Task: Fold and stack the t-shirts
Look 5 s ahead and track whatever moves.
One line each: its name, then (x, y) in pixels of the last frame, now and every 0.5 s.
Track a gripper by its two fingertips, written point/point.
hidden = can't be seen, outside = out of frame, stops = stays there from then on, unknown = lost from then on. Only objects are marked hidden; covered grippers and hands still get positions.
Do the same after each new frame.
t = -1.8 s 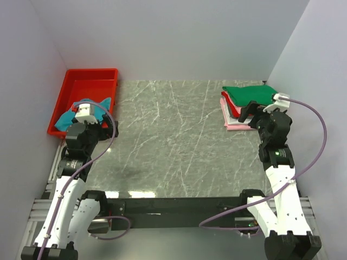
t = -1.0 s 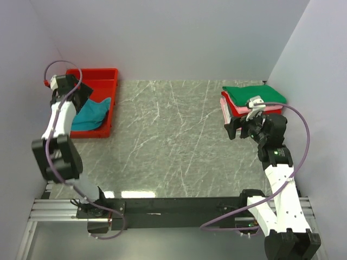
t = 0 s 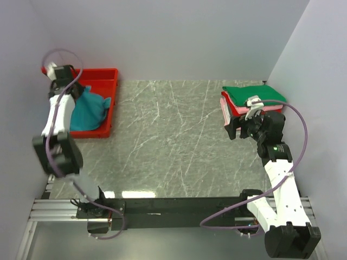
teal t-shirt: (86, 110) (109, 66) (158, 117) (178, 140) (178, 140) stops
robot's left gripper: (80, 90)/(80, 90) (101, 35)/(101, 35) (157, 63)/(157, 63) (160, 103)/(173, 105) (143, 111)/(158, 118) (159, 144)/(170, 148) (157, 149)/(167, 153) (158, 152)/(160, 153) (159, 149)/(159, 149) (157, 146)/(157, 146) (138, 134)/(138, 134)
robot's right gripper: (225, 126)/(242, 119) (227, 125)/(244, 118) (230, 124)/(248, 117) (229, 125)/(246, 118) (217, 140)/(227, 128) (207, 148)/(215, 137) (201, 153)/(209, 145) (193, 164)/(195, 153) (187, 192)/(184, 178) (178, 185)/(177, 179) (196, 164)/(196, 164)

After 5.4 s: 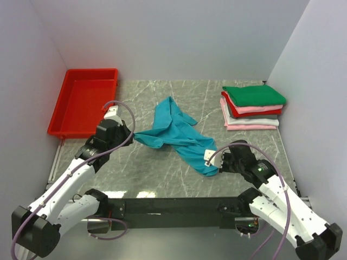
teal t-shirt: (179, 136) (184, 141) (187, 145) (188, 145) (188, 145) (188, 145) (186, 145) (184, 146) (182, 148) (181, 148) (176, 129)
robot's left gripper: (133, 134)/(133, 134) (127, 142)/(127, 142) (132, 152)/(139, 148) (155, 120)/(163, 118) (158, 109)/(165, 108) (161, 110)/(162, 110) (155, 110)/(155, 110) (140, 116)/(140, 116) (132, 127)/(132, 127) (130, 124)/(130, 124) (129, 106)/(129, 106)
robot's right gripper: (224, 160)/(224, 160) (243, 160)/(243, 160) (232, 172)/(234, 156) (216, 139)/(225, 131) (217, 127)/(225, 123) (218, 124)/(226, 120) (215, 132)/(219, 130) (213, 146)/(213, 146) (214, 157)/(217, 149) (206, 130)/(211, 124) (211, 118)/(211, 118)

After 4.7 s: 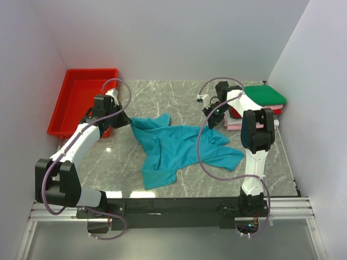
teal t-shirt: (181, 148) (172, 112) (172, 106) (180, 130) (181, 148) (181, 152) (181, 152) (182, 152) (182, 152) (178, 151) (176, 150)
robot's left gripper: (131, 121)/(131, 121) (117, 89)/(117, 89) (90, 81)/(90, 81) (108, 81)/(108, 81) (121, 108)/(133, 101) (129, 155)/(139, 147) (128, 170)/(136, 163) (124, 178)/(133, 171) (127, 176)/(127, 176) (120, 168)/(120, 167) (120, 167)/(120, 167)
robot's right gripper: (209, 128)/(209, 128) (222, 90)/(222, 90) (249, 70)/(249, 70) (244, 71)/(244, 71) (208, 106)/(218, 96) (220, 181)/(218, 166) (212, 188)/(210, 173) (217, 189)/(216, 176) (216, 190)/(215, 183) (205, 182)/(205, 175) (214, 190)/(213, 179)

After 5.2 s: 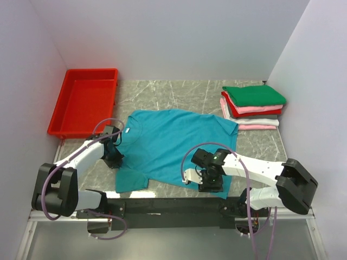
teal t-shirt: (176, 150) (176, 150) (176, 128) (177, 111) (179, 118) (180, 164) stops
robot's left gripper: (120, 166)/(120, 166) (121, 166)/(121, 166) (122, 115)/(122, 114) (99, 49)/(99, 49) (136, 157)/(137, 157) (135, 181)/(142, 176) (137, 132)/(148, 130) (133, 112)/(138, 111) (135, 116)/(140, 116) (137, 117)/(141, 118) (138, 117)/(138, 117)
robot's right gripper: (216, 193)/(214, 183) (215, 191)/(215, 191) (214, 113)/(214, 113) (252, 53)/(252, 53) (227, 153)/(227, 153) (229, 174)/(230, 159) (222, 143)/(231, 133) (221, 134)/(229, 129) stops

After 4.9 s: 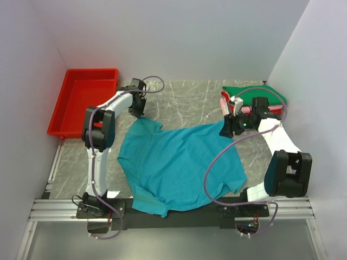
teal t-shirt: (181, 166) (172, 161) (168, 159) (168, 159) (168, 159) (168, 159) (168, 159) (168, 159) (169, 157) (171, 150) (167, 128)
robot's left gripper: (139, 117)/(139, 117) (125, 113)/(125, 113) (126, 110)/(126, 110) (127, 111)/(127, 111) (127, 112)/(127, 112) (127, 112)/(127, 112) (127, 112)/(127, 112) (127, 112)/(127, 112) (127, 112)/(127, 112) (127, 112)/(127, 112) (126, 100)/(126, 100)
robot's right gripper: (219, 134)/(226, 129) (218, 130)/(225, 126) (207, 109)/(214, 106) (214, 117)/(214, 117) (218, 126)/(219, 125) (210, 105)/(216, 103) (210, 113)/(217, 111) (212, 111)/(213, 111) (211, 108)/(211, 108) (210, 96)/(210, 96) (210, 96)/(210, 96)

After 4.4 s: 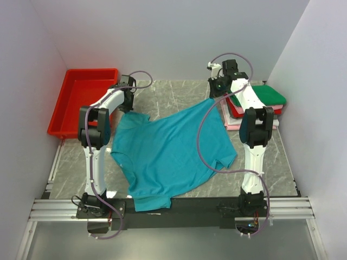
teal t-shirt: (172, 153) (167, 131) (163, 110) (162, 117) (169, 147) (175, 166) (173, 158) (173, 150) stops
robot's left gripper: (127, 112)/(127, 112) (126, 102)/(126, 102) (112, 75)/(112, 75) (25, 64)/(25, 64) (56, 69)/(56, 69) (124, 104)/(124, 104) (128, 99)/(128, 99) (127, 92)/(127, 92) (131, 95)/(131, 95) (131, 101)/(131, 101) (131, 109)/(131, 109)
robot's right gripper: (210, 96)/(210, 96) (210, 98)/(210, 98) (222, 73)/(222, 73) (275, 60)/(275, 60) (275, 70)/(275, 70) (224, 107)/(224, 107) (214, 99)/(214, 99) (216, 92)/(216, 92) (215, 96)/(215, 96) (217, 98)/(217, 98) (217, 98)/(217, 98)

